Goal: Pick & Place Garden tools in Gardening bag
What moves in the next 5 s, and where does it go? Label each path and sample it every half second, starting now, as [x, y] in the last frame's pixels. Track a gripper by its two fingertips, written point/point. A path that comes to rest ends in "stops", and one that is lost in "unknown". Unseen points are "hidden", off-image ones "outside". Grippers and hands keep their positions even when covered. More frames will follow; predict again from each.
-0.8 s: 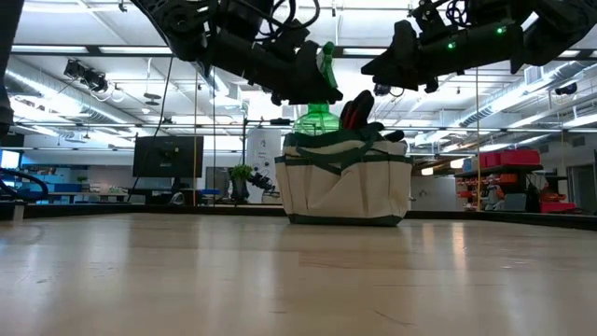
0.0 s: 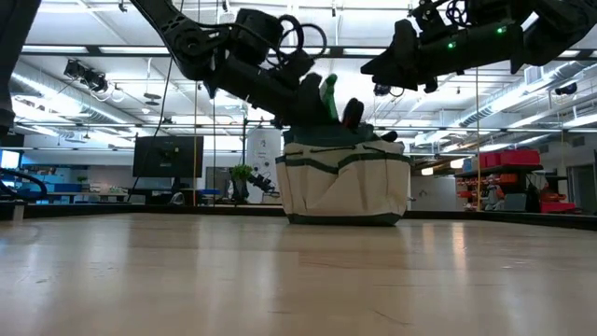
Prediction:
robot's left gripper: [335, 128]/[341, 125] [337, 137]/[343, 134] [330, 136]/[343, 131] [320, 125]/[333, 120] [305, 131]/[316, 128] [298, 126]/[310, 123] [281, 120]/[292, 117] [242, 104]/[248, 99] [196, 95]/[197, 85] [181, 113]/[176, 100] [174, 139]/[167, 128]
robot's right gripper: [361, 70]/[372, 78] [361, 70]/[371, 78] [361, 71]/[371, 79] [361, 72]/[371, 80] [361, 73]/[371, 81] [361, 74]/[371, 82] [361, 76]/[371, 84] [370, 58]/[374, 68] [411, 38]/[406, 53] [436, 62]/[426, 81] [445, 84]/[432, 99]

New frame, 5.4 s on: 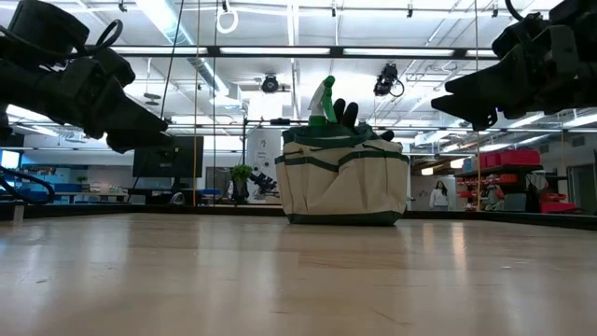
robot's left gripper: [173, 143]/[166, 127] [172, 139]/[166, 123] [169, 83]/[160, 58] [168, 76]/[158, 50] [170, 82]/[165, 59] [170, 85]/[167, 63] [169, 99]/[161, 76] [168, 98]/[156, 75] stops
robot's right gripper: [446, 88]/[433, 102] [457, 52]/[443, 71] outside/[485, 2] outside/[487, 0] [481, 35]/[466, 54] [484, 70]/[466, 87] stops

